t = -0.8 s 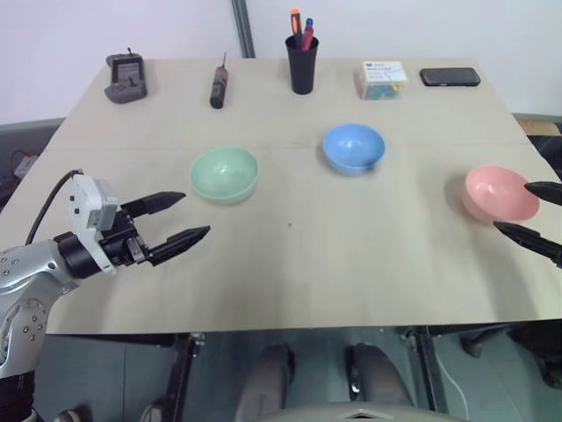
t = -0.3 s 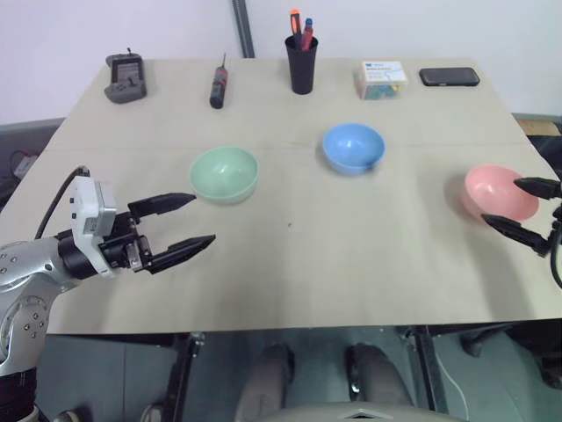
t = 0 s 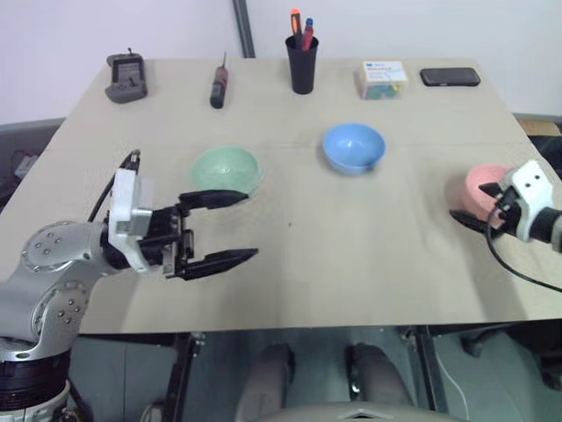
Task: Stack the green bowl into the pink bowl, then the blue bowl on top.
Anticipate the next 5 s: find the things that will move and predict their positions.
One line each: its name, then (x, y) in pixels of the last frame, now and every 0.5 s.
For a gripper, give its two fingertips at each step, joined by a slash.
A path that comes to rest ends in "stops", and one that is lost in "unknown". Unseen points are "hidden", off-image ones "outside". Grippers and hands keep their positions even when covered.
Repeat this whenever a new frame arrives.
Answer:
pink bowl: (501, 193) (485, 184) (358, 207) (358, 202) (358, 200) (358, 200) (358, 200) (358, 199) (355, 199) (350, 202) (342, 204)
green bowl: (224, 175) (224, 175) (224, 175) (224, 175) (224, 175) (222, 169) (266, 162) (344, 170) (355, 192) (350, 195) (342, 197)
left gripper: (249, 196)/(259, 251) (263, 199)/(273, 253) (255, 196)/(270, 244) (215, 181)/(241, 221) (202, 174)/(233, 213) (219, 179)/(235, 203) (267, 187)/(274, 197) (335, 188)/(338, 210) (316, 181)/(323, 219) (240, 187)/(265, 221) (236, 200)/(263, 236)
right gripper: (478, 186)/(449, 212) (465, 192)/(450, 197) (344, 227)/(337, 236) (337, 188)/(325, 222) (353, 160)/(338, 208) (374, 158)/(357, 208) (399, 156)/(377, 204) (429, 154)/(399, 197) (426, 146)/(400, 187) (378, 134)/(373, 177) (364, 159)/(364, 168)

